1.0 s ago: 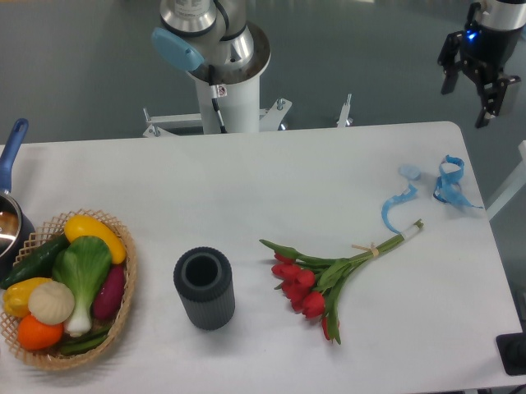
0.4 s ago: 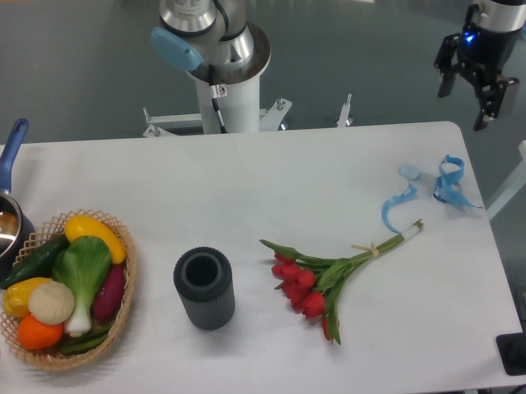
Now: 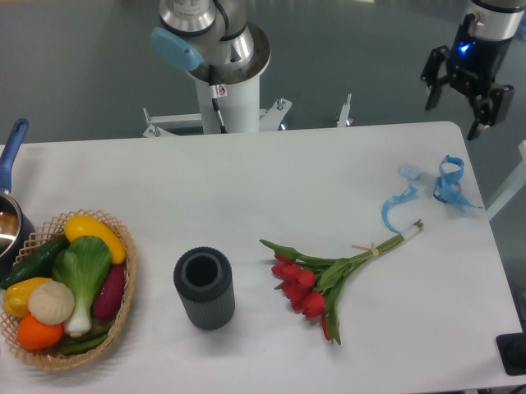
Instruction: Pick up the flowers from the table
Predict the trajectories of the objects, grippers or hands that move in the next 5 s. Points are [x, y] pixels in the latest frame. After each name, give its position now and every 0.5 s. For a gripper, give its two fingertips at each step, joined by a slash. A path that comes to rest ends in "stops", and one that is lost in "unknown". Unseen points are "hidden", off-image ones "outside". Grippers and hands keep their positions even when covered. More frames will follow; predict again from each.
red tulip bouquet: [330, 275] [330, 275] [330, 275] [330, 275] [330, 275] [330, 275] [331, 278] [335, 277] [345, 270] [351, 255] [348, 228]
gripper: [468, 138]/[430, 111] [434, 179]/[393, 151] [415, 231]/[374, 204] [387, 258]/[351, 229] [368, 271]/[336, 240] [357, 285]/[326, 254] [354, 288]/[325, 259] [346, 282]/[332, 267] [351, 275]/[342, 266] [374, 261]/[361, 252] [368, 236]/[350, 228]

